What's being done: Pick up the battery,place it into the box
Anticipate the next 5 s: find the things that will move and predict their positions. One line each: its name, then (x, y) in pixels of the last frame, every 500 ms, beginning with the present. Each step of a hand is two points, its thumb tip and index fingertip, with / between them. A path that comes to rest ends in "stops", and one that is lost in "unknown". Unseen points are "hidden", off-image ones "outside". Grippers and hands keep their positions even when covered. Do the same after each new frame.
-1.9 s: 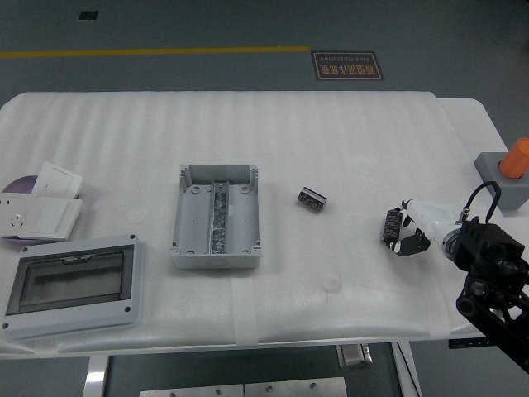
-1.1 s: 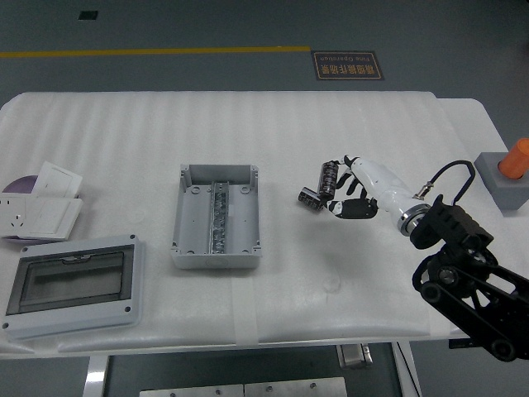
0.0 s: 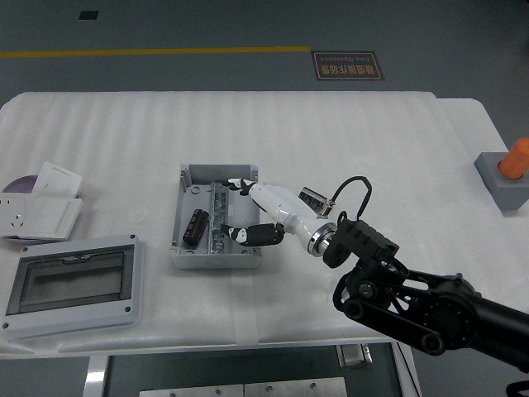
black battery with grey stripe: (312, 198) (312, 198) (312, 198) (312, 198) (312, 200) (312, 199) (295, 189) (243, 193) (206, 213) (187, 226) (187, 226)
white and black robot hand: (222, 227)/(222, 183) (298, 195)/(302, 156) (300, 208)/(303, 178) (303, 213)/(310, 186) (302, 213)/(311, 189) (309, 208)/(312, 189) (293, 197)/(295, 179) (243, 202)/(245, 180) (228, 218)/(229, 180) (247, 208)/(251, 161) (317, 164)/(331, 124)

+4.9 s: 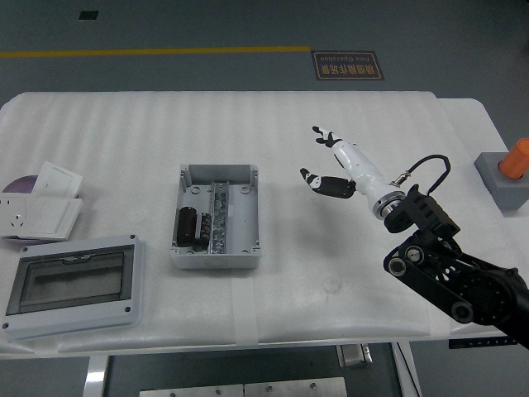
white and black robot hand: (301, 170)/(312, 128) (382, 141)/(403, 109) (406, 136)/(427, 108) (426, 130)/(446, 106) (438, 125)/(457, 103) (444, 123)/(463, 101) (447, 125)/(465, 104) (448, 127)/(464, 107) (449, 126)/(465, 108) (451, 127)/(467, 108) (455, 126)/(470, 106)

